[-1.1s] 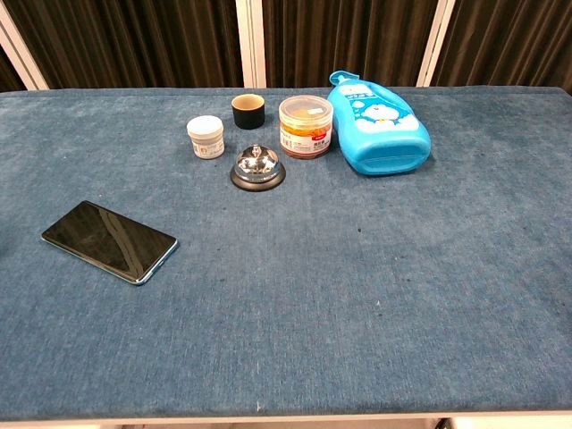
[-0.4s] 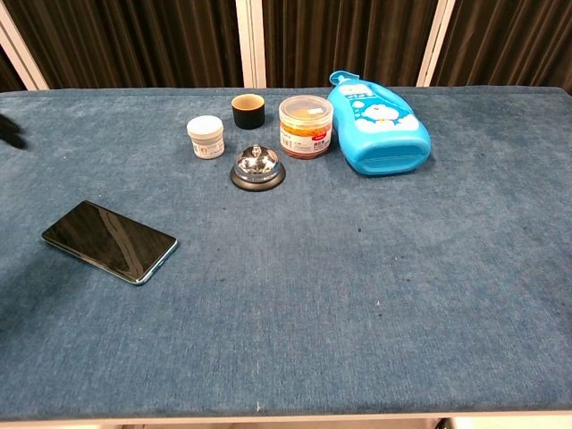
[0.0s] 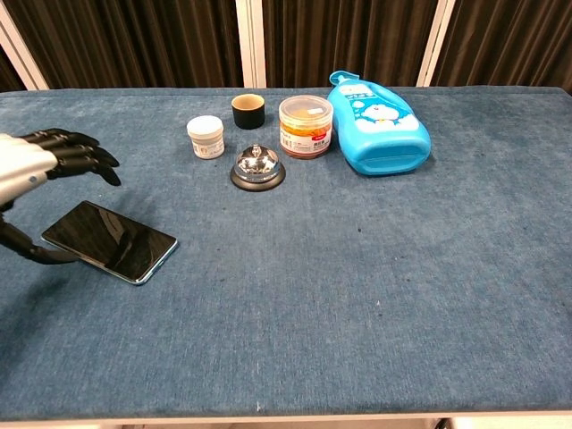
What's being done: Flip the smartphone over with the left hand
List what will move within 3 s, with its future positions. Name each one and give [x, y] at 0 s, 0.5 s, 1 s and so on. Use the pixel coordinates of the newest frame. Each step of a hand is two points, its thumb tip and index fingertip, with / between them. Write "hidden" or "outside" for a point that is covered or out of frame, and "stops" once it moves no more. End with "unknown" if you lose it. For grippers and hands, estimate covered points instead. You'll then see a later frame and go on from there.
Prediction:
light blue smartphone: [109, 242] [109, 242] [111, 239] [119, 231] [119, 227] [143, 223] [143, 227]
left robot hand: [77, 257]/[119, 184] [89, 270]/[123, 212] [98, 265]/[130, 221] [105, 247]/[135, 222] [116, 228]/[134, 212] [120, 213]/[157, 184] [31, 169]/[47, 91]

